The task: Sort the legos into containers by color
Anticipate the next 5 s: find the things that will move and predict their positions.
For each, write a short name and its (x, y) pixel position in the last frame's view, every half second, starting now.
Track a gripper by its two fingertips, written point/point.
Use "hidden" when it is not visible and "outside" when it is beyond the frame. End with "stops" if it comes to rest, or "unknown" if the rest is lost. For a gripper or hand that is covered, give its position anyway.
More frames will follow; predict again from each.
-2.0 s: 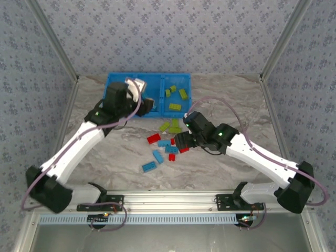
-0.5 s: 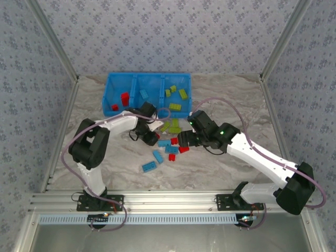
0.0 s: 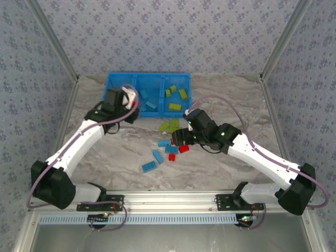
wide red lego brick: (133, 106) hidden hidden hidden (122, 93) stops
long green lego brick: (175, 130) (175, 130) (175, 130) (175, 130) hidden hidden hidden hidden (175, 97) stops
robot's left gripper: (131, 109)/(137, 111) (114, 89)/(120, 89) (114, 92)/(122, 91) (138, 103)/(147, 110) (144, 138)/(148, 160) (145, 141)/(147, 163) (145, 142)/(147, 164) (144, 140)/(147, 162) (144, 139)/(147, 161) (145, 139)/(148, 161) (146, 141)/(148, 163)
robot's right gripper: (175, 137)/(191, 133) (176, 136)/(192, 132) (180, 136)/(197, 133) (183, 134)/(199, 134) (168, 128)/(186, 129) (167, 131)/(183, 132) (171, 130)/(181, 131) (172, 111)/(183, 111) (170, 91)/(184, 90) (177, 102)/(196, 100) (184, 143)/(199, 137)

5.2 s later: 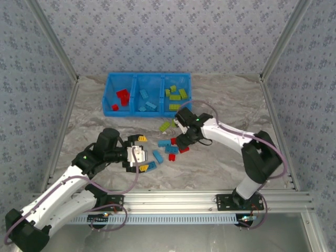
blue lego brick: (164, 143) (164, 143) hidden hidden hidden (141, 102) (142, 102) hidden (142, 102) (142, 102) hidden
long green lego brick: (165, 127) (165, 127) hidden hidden (165, 127) (165, 127) (165, 127) (165, 127) hidden hidden (170, 114)
robot's left gripper: (146, 142)/(148, 164) (147, 142)/(149, 164) (147, 142)/(148, 164) (147, 142)/(148, 164) (141, 134)/(146, 155) (137, 129)/(145, 149) (131, 117)/(146, 132) (151, 119)/(166, 125) (158, 124)/(169, 129) (160, 127)/(165, 129) (163, 127)/(167, 129)
robot's right gripper: (182, 145)/(194, 136) (171, 144)/(181, 134) (161, 148)/(165, 141) (163, 141)/(165, 138) (147, 92)/(150, 90) (142, 90)/(149, 86) (160, 89)/(172, 83) (185, 130)/(203, 124) (189, 131)/(208, 126) stops

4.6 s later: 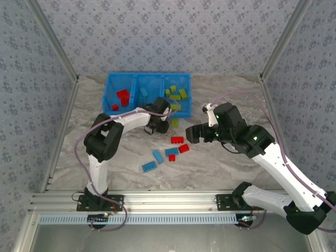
long green lego brick: hidden (170, 114) (178, 104) (180, 103) stops
long red lego brick: (177, 140) (177, 140) (177, 140) (177, 140) (177, 140) (177, 140) hidden (172, 133) hidden (117, 101) (117, 101)
robot's left gripper: (160, 128)/(164, 130) (165, 119)/(169, 121) (172, 93)/(181, 96) (163, 95)/(174, 99) (166, 132)/(173, 141) (177, 134)/(181, 143) (179, 140)/(181, 142) (152, 103)/(154, 105) (118, 86)/(122, 86) (113, 84)/(123, 84) (116, 116)/(126, 127)
robot's right gripper: (188, 132)/(207, 127) (188, 130)/(206, 126) (194, 130)/(213, 128) (202, 134)/(223, 136) (196, 132)/(216, 135) (203, 134)/(223, 137) (204, 134)/(224, 138) (203, 134)/(223, 138) (202, 135)/(221, 139) (192, 139)/(211, 140) (155, 152)/(168, 146)

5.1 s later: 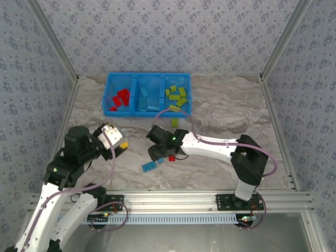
narrow blue lego brick: (158, 156) (158, 156) hidden hidden hidden hidden (154, 99) (154, 99) (154, 99) (154, 99) hidden
robot's left gripper: (116, 128)/(126, 141) (121, 141)/(129, 162) (120, 136)/(130, 155) (124, 133)/(135, 153) (127, 133)/(137, 153) (134, 128)/(145, 145) (163, 128)/(178, 137) (165, 127)/(179, 130) (172, 123)/(177, 124) (172, 124)/(177, 125) (175, 94)/(181, 95)
robot's right gripper: (154, 154)/(166, 148) (154, 155)/(159, 152) (155, 124)/(158, 122) (147, 89)/(150, 88) (142, 83)/(152, 80) (173, 102)/(188, 97) (207, 127)/(227, 128) (207, 129)/(226, 131) (206, 129)/(226, 132) (197, 134)/(216, 135) (199, 130)/(217, 132)

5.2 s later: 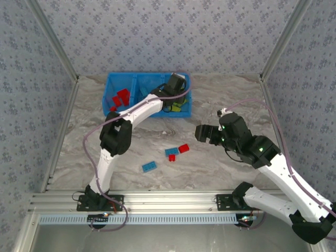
robot's left gripper: (174, 92)/(182, 94) (165, 93)/(175, 98) (166, 135)/(169, 151) (182, 144)/(184, 158) (186, 144)/(190, 156) (187, 145)/(191, 154) (185, 148)/(188, 158) (186, 148)/(187, 153) (160, 94)/(165, 98) (113, 91)/(123, 90) (115, 88)/(129, 91)
robot's right gripper: (199, 130)/(217, 132) (195, 133)/(213, 136) (191, 138)/(209, 141) (206, 139)/(224, 144) (209, 141)/(227, 147) (209, 141)/(226, 147) (209, 141)/(226, 147) (206, 142)/(223, 147) (190, 138)/(206, 138) (188, 138)/(205, 139) (175, 138)/(194, 139)

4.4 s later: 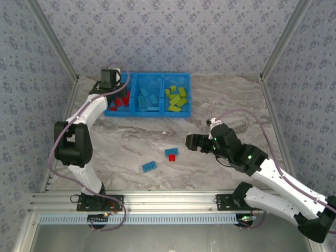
wide blue lego brick: (172, 152) (172, 152) (172, 152) (171, 152) hidden hidden (148, 96) stops
robot's left gripper: (116, 88)/(124, 88) (113, 87)/(126, 87) (126, 120)/(138, 138) (136, 147)/(139, 168) (131, 140)/(139, 160) (129, 136)/(139, 156) (133, 139)/(141, 159) (128, 122)/(142, 134) (155, 148)/(171, 150) (166, 155)/(179, 155) (169, 155)/(174, 155)
robot's right gripper: (188, 138)/(204, 138) (180, 137)/(199, 138) (164, 146)/(183, 146) (164, 151)/(177, 150) (157, 127)/(169, 125) (142, 90)/(153, 87) (139, 87)/(153, 81) (169, 97)/(189, 91) (206, 133)/(226, 137) (212, 135)/(231, 143) (207, 138)/(226, 144)

